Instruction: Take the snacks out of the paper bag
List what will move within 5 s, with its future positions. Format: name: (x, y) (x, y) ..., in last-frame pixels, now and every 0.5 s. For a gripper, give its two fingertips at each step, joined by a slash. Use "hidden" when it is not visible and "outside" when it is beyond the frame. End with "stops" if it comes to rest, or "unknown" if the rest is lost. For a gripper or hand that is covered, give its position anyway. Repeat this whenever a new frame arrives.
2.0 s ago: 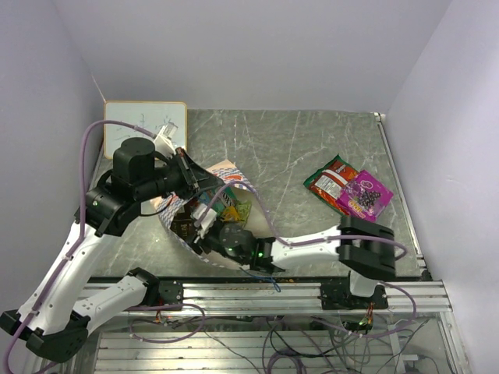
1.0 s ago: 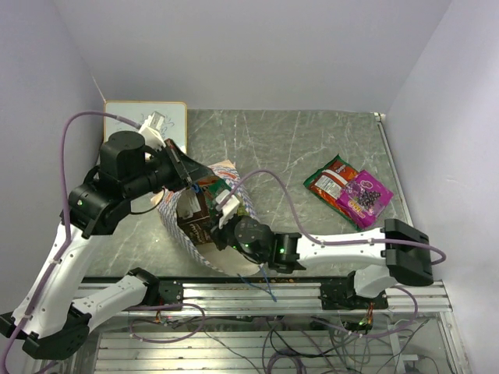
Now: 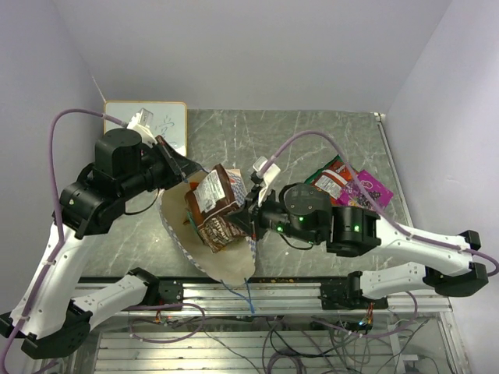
brown chip bag: (216, 208) (262, 173) (306, 142) (320, 148) (337, 153) (340, 169) (341, 179) (342, 185) (338, 185) (328, 180) (328, 180)
robot's left gripper: (200, 165)/(200, 165) (200, 168)/(200, 168) (200, 169)/(200, 169) (201, 170)/(201, 170) (203, 171)/(203, 171) (206, 172)/(206, 172) (209, 174)/(209, 174) (214, 179)/(214, 179) (217, 179)/(217, 179) stops
robot's right gripper: (226, 216)/(227, 215) (277, 180)/(278, 180) (298, 139)/(299, 139) (326, 129)/(327, 129) (339, 138)/(340, 138) (355, 163)/(355, 163) (370, 191)/(371, 192) (372, 204)/(375, 207) (375, 191)/(392, 206) (347, 179)/(369, 187) (277, 199)/(289, 184)

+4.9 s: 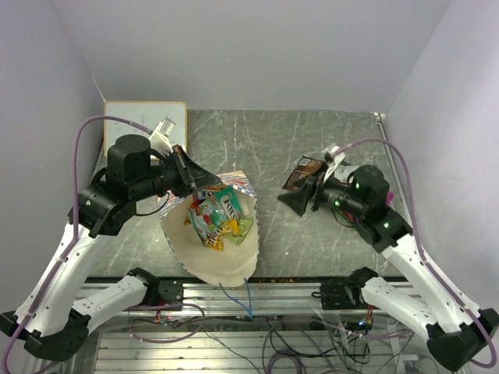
yellow M&M's packet: (222, 234) (221, 235) (221, 235) hidden hidden (223, 245) (252, 199) (280, 159) (304, 136) (331, 181) (338, 191)
robot's left gripper: (220, 179)/(220, 179) (220, 178)/(220, 178) (219, 178)/(219, 178) (221, 180)/(221, 180) (221, 183)/(221, 183) (220, 183)/(220, 183) (217, 182)/(217, 182) (215, 182)/(215, 182) (221, 175)/(221, 175) (226, 160)/(226, 160) (227, 163)/(227, 163)
robot's right gripper: (279, 195)/(292, 182) (224, 272)/(222, 244) (225, 249)/(218, 229) (224, 236)/(220, 224) (222, 230)/(222, 228) (229, 234)/(228, 232) (260, 189)/(261, 187) (289, 170)/(290, 168) (318, 144)/(320, 144) (344, 182)/(345, 183) (340, 187)/(344, 191)

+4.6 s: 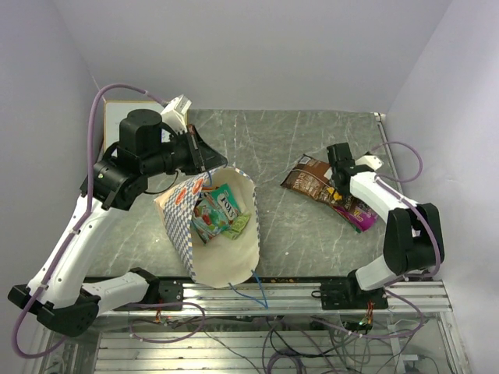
yellow M&M's packet: (338, 194) (337, 190) (337, 187) stops
orange Fox's candy bag: (203, 211) (203, 211) (203, 211) (203, 211) (203, 211) (203, 211) hidden (202, 216) (201, 221) stops
small green packet: (236, 225) (236, 225) (236, 226) (236, 227) hidden hidden hidden (233, 238) (234, 243) stops
robot's left gripper: (227, 160)/(227, 160) (226, 167)/(226, 167) (227, 171)/(227, 171) (226, 173)/(226, 173) (225, 173)/(225, 173) (225, 172)/(225, 172) (218, 180)/(218, 180) (212, 182)/(212, 182) (211, 182)/(211, 182) (216, 179)/(216, 179) (217, 181)/(217, 181)
robot's right gripper: (342, 187)/(343, 188) (340, 181)/(348, 189) (316, 173)/(332, 178) (247, 226)/(253, 204) (205, 245)/(205, 218) (193, 229)/(198, 205) (192, 217)/(195, 209) (201, 211)/(201, 209) (206, 210)/(206, 209) (194, 236)/(198, 211) (187, 229)/(191, 210)

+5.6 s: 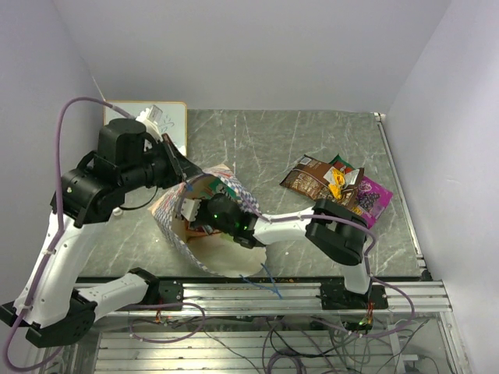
teal Fox's candy bag: (213, 205) (201, 195) (202, 205) (215, 207) (219, 205) (240, 171) (276, 152) (324, 171) (346, 178) (341, 182) (336, 189)
small green packet: (232, 231) (229, 220) (232, 226) stops
robot's left gripper: (201, 170)/(201, 170) (194, 156)/(194, 156) (200, 165)/(200, 165) (205, 167)/(205, 167) (207, 166)/(207, 166) (202, 171)/(202, 171) (202, 171)/(202, 171) (204, 172)/(204, 172) (207, 173)/(207, 173) (208, 169)/(208, 169) (210, 155)/(210, 155)
robot's right gripper: (189, 202)/(189, 201) (182, 186)/(182, 185) (190, 193)/(190, 192) (213, 185)/(214, 184) (213, 185)/(214, 183) (232, 138)/(233, 137) (290, 120)/(291, 119) (335, 152)/(336, 152) (361, 160)/(362, 160) (371, 169)/(372, 169) (374, 190)/(375, 190)

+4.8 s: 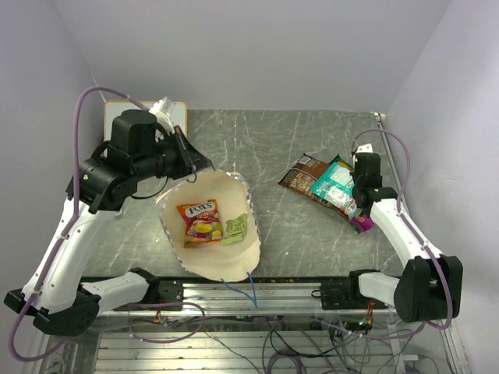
checkered paper bag: (210, 224) (209, 223) (199, 214) (190, 205) (197, 210) (205, 218) (202, 215) (203, 214) (204, 219) stops
teal Fox's candy bag: (338, 188) (332, 191) (311, 200) (293, 211) (290, 212) (291, 210) (290, 209) stops
orange Fox's candy bag: (200, 222) (201, 221) (195, 217) (189, 215) hidden hidden hidden (204, 220) stops
small green packet: (235, 229) (235, 225) (223, 211) (205, 200) (202, 200) hidden (219, 208) (221, 211) (224, 210) stops
robot's left gripper: (211, 162)/(211, 162) (204, 153)/(204, 153) (182, 149)/(182, 149) (171, 136)/(171, 136) (232, 173)/(232, 173) (255, 172)/(255, 172) (229, 173)/(229, 173) (225, 198)/(225, 198) (226, 193)/(226, 193) stops
robot's right gripper: (374, 188)/(375, 188) (363, 180)/(386, 175) (302, 171)/(329, 160) (279, 192)/(302, 181) (266, 210)/(280, 203) (257, 231)/(261, 228) (230, 247)/(235, 244) (218, 262)/(221, 254) (219, 256)/(226, 235) (223, 249)/(219, 224) (210, 243)/(202, 222)

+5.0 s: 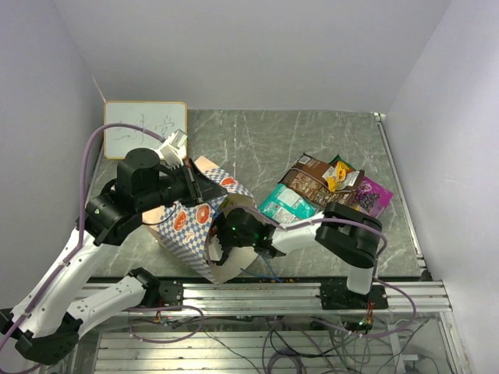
orange Fox's candy bag: (204, 221) (204, 221) (211, 225) (230, 224) (269, 199) (286, 199) (294, 200) (294, 204) stops
small green packet: (226, 207) (222, 206) (220, 206) (217, 211) (212, 217) (212, 217) (212, 217) (212, 217) (212, 217) hidden hidden
robot's left gripper: (226, 190)/(226, 190) (224, 191)/(224, 191) (221, 187)/(221, 187) (222, 184)/(222, 184) (220, 180)/(220, 180) (219, 179)/(219, 179) (217, 176)/(217, 176) (221, 177)/(221, 177) (222, 177)/(222, 177) stops
robot's right gripper: (209, 243)/(201, 222) (202, 227)/(201, 225) (215, 228)/(214, 227) (243, 232)/(243, 229) (290, 199)/(291, 196) (296, 182)/(298, 181) (292, 207)/(293, 206) (287, 213)/(294, 193) (245, 246)/(246, 220) (209, 241)/(218, 216) (198, 230)/(214, 208)

